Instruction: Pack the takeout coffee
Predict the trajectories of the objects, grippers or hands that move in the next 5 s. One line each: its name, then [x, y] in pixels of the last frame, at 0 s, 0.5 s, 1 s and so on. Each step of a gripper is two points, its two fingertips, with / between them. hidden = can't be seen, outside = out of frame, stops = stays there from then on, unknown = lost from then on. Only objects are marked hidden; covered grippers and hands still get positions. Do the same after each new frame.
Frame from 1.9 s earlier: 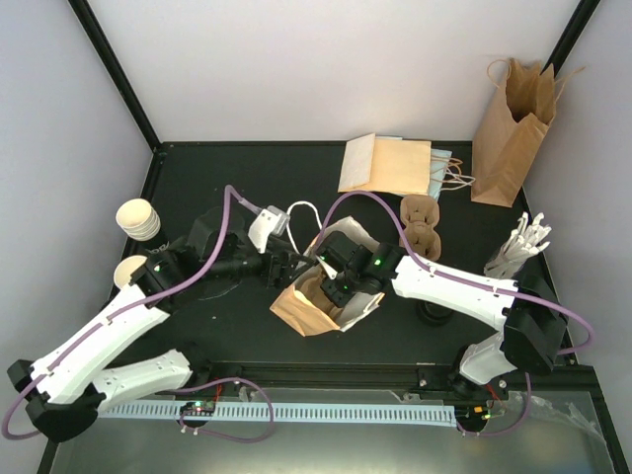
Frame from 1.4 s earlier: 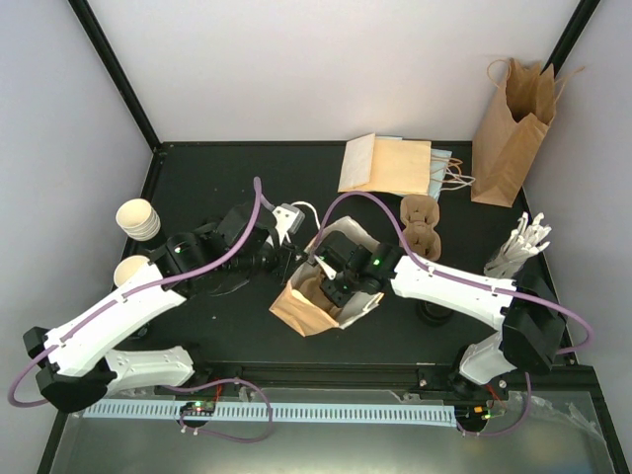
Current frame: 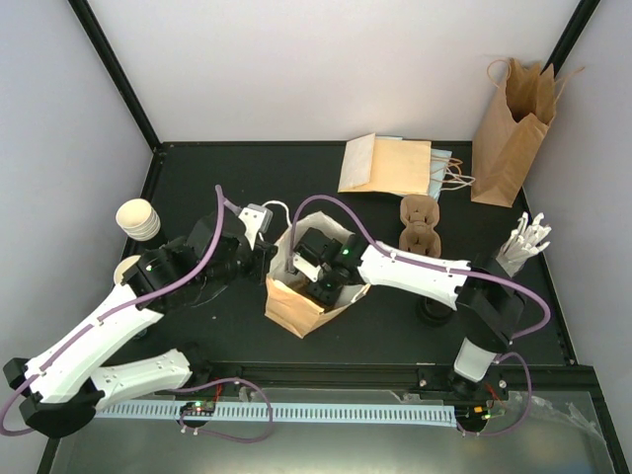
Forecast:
brown pulp cup carrier: [311, 291] [309, 292] hidden hidden hidden hidden [313, 285] [317, 282] stops
left gripper: [278, 248]/[275, 253] [272, 245]/[269, 250] [269, 245]/[267, 250] [272, 244]/[270, 249] [275, 244]/[273, 249] [278, 244]/[276, 249] [280, 245]/[278, 249] [283, 244]/[281, 248] [286, 243]/[284, 247] stops
right gripper: [308, 294]/[317, 301] [304, 293]/[313, 300] [300, 292]/[309, 299] [302, 292]/[311, 299] [305, 291]/[314, 298] [304, 289]/[315, 297] [298, 287]/[315, 299] [295, 281]/[316, 297] [297, 254]/[317, 276] [300, 226]/[318, 255] [333, 194]/[339, 228]

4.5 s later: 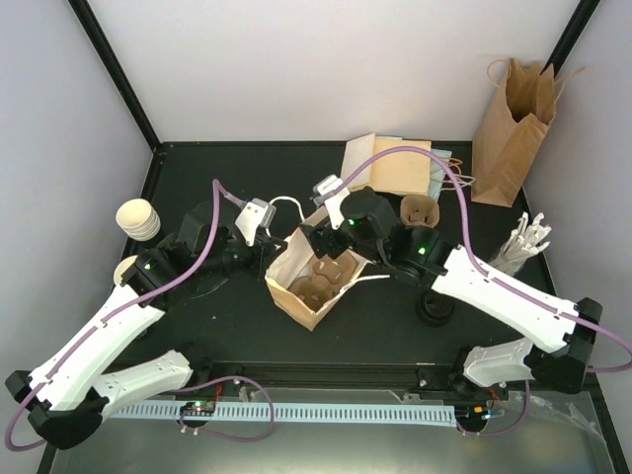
tan paper bag with white handles: [315, 270] [321, 272] [315, 269] [313, 267] [310, 281] [310, 290] [316, 273] [299, 247] [288, 243] [280, 241] [278, 241]
brown pulp cup carrier: [321, 282] [317, 279] [309, 266] [305, 261] [304, 268] [306, 277] [319, 280] [301, 257] [293, 256] [287, 254] [286, 253]
left gripper: [288, 243]/[286, 247] [290, 244]/[288, 249] [283, 239]/[281, 244] [286, 251]/[284, 256] [289, 261]/[286, 266] [292, 264]/[289, 269] [291, 241]/[289, 246] [279, 222]/[277, 227] [266, 218]/[264, 222] [253, 218]/[250, 227] [244, 231]/[237, 249]
right gripper: [300, 226]/[318, 255] [333, 194]/[339, 229] [351, 210]/[359, 245] [348, 262]/[357, 287] [347, 309]/[356, 328] [347, 317]/[358, 337] [355, 267]/[363, 293] [373, 234]/[379, 265] [383, 233]/[385, 264] [391, 232]/[390, 262] [395, 229]/[393, 260]

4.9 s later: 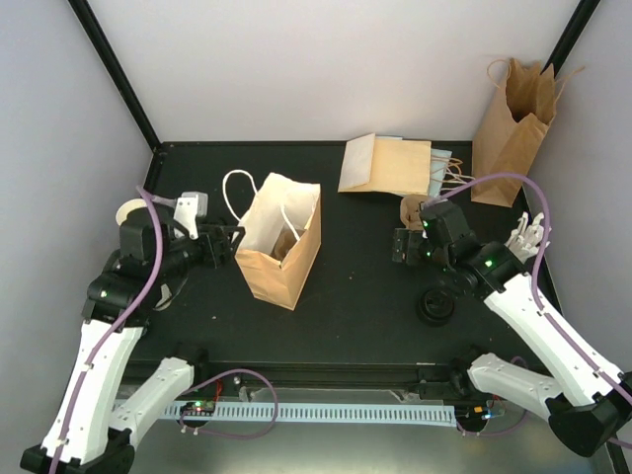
tan paper bag with white handles: [278, 241] [278, 241] [278, 241] [278, 241] [290, 224] [302, 206] [309, 195] stops
brown pulp cup carrier: [286, 253] [286, 253] [286, 253] [286, 253] [296, 238] [306, 224] [311, 213] stops
left gripper: [245, 228]/[238, 247] [240, 254]/[234, 266] [244, 282]/[240, 296] [250, 299]/[246, 312] [274, 281]/[270, 292] [299, 262]/[294, 272] [298, 247]/[293, 257] [225, 221]/[220, 240] [190, 202]/[174, 221] [170, 193]/[145, 211] [170, 200]/[146, 214]
right gripper: [395, 230]/[393, 261] [393, 225]/[391, 257] [362, 236]/[372, 258] [355, 237]/[367, 258] [357, 234]/[369, 256] [359, 230]/[371, 254] [369, 230]/[378, 255] [371, 233]/[381, 259] [369, 242]/[382, 267] [366, 250]/[383, 275] [364, 253]/[383, 277]

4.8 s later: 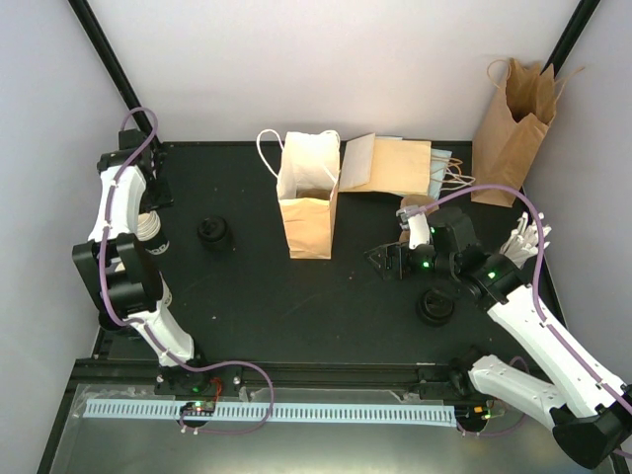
stack of black paper cups: [142, 226] [142, 228] [142, 225] [150, 226] [161, 228] [181, 229] [225, 230] [238, 246] [249, 263] [254, 267] [258, 265]
left gripper: [171, 200]/[146, 214] [169, 200]/[146, 214] [163, 204]/[147, 212] [163, 208]/[149, 216] [166, 213]/[151, 223] [184, 214]/[171, 224] [226, 216]/[220, 226] [239, 233]/[234, 241] [251, 250]/[246, 257] [256, 255]/[251, 261] [258, 255]/[254, 261]
right gripper: [364, 253]/[383, 277] [363, 254]/[382, 277] [363, 254]/[381, 278] [360, 256]/[380, 280] [359, 257]/[380, 280] [351, 257]/[374, 282] [334, 259]/[363, 288] [303, 264]/[319, 289] [270, 270]/[274, 290] [263, 271]/[265, 291] [266, 270]/[267, 292]

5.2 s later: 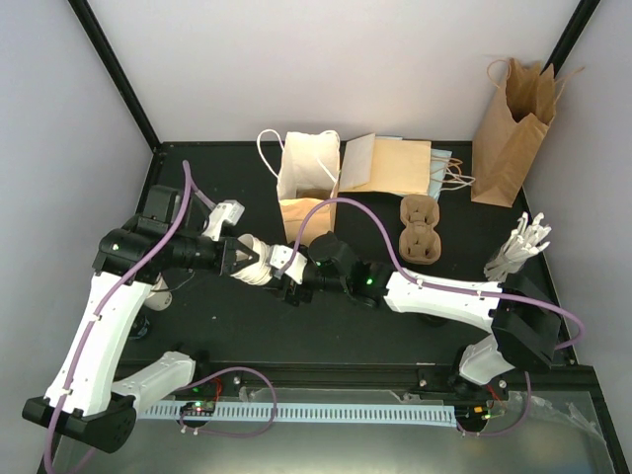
stack of black paper cups: [260, 265] [263, 267] [260, 269] [257, 270] [254, 271] [234, 262] [186, 237] [166, 228] [168, 232] stops
left gripper: [260, 255]/[256, 261] [268, 260]/[265, 268] [267, 264]/[265, 271] [261, 266]/[259, 273] [255, 267]/[253, 275] [236, 259]/[230, 266] [191, 231]/[180, 241] [176, 217]/[157, 228] [184, 213]/[158, 225] [192, 210]/[158, 221] [188, 210]/[154, 230]
right gripper: [267, 270]/[269, 292] [268, 270]/[270, 292] [266, 271]/[268, 293] [271, 278]/[274, 300] [276, 286]/[280, 307] [283, 294]/[289, 312] [293, 302]/[306, 314] [299, 305]/[316, 315] [302, 304]/[321, 315] stops

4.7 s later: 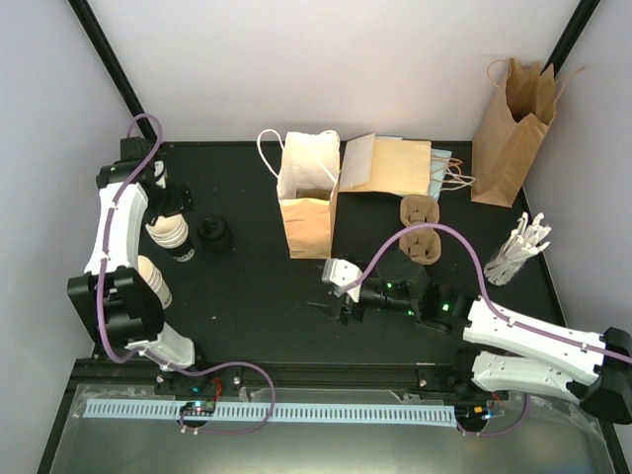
left gripper: [192, 208]/[155, 223] [188, 211]/[155, 234] [210, 234]/[191, 256] [237, 258]/[226, 279] [231, 247]/[219, 268] [224, 237]/[213, 258] [206, 232]/[188, 251] [194, 225]/[170, 241] [190, 213]/[164, 225] [184, 215]/[165, 223] [174, 218]/[157, 228]
right gripper: [307, 303]/[329, 316] [300, 301]/[323, 315] [290, 304]/[313, 317] [282, 302]/[303, 314] [283, 302]/[304, 314] [284, 301]/[306, 314] [276, 285]/[295, 298] [277, 279]/[295, 291] [288, 282]/[306, 295] stops

